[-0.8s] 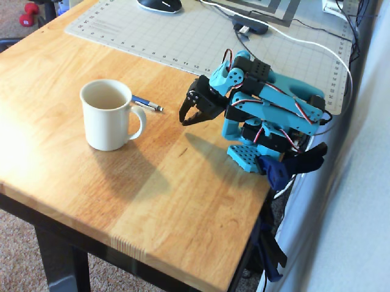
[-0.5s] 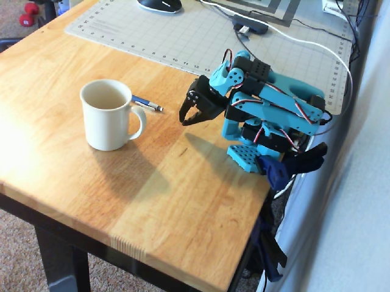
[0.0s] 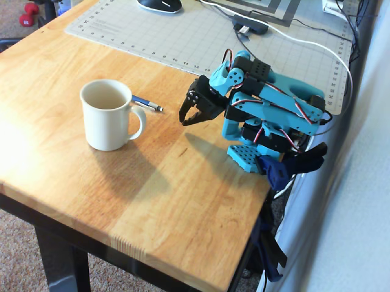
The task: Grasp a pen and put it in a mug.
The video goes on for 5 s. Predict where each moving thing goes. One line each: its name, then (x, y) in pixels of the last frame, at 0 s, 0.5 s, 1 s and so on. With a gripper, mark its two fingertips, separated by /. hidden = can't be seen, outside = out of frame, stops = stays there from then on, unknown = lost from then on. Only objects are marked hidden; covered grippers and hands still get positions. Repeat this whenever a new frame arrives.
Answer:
blue and black pen: (129, 97) (129, 97) (129, 97) (129, 97) (128, 97) (126, 99) (117, 57) (109, 37) (98, 36) (96, 34) (111, 56)
gripper: (182, 124)/(182, 124) (178, 114)/(178, 114) (148, 88)/(149, 83) (127, 91)/(136, 80) (126, 106)/(132, 98) (126, 104)/(127, 103) (112, 56)/(113, 54) (112, 35)/(111, 31) (97, 27)/(95, 25) (91, 33)/(89, 32) (111, 54)/(110, 56)

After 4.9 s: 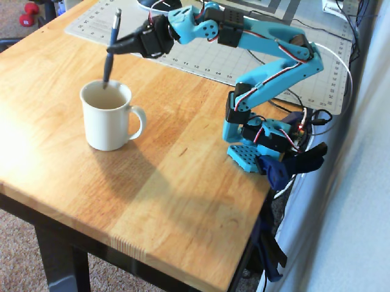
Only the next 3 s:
blue and black pen: (112, 50) (110, 82) (108, 114) (112, 113) stops
gripper: (107, 48)/(106, 50) (120, 68)/(119, 71) (121, 68)/(114, 83) (128, 49)/(124, 49) (142, 62)/(141, 62) (152, 105)/(152, 105) (180, 121)/(180, 121)

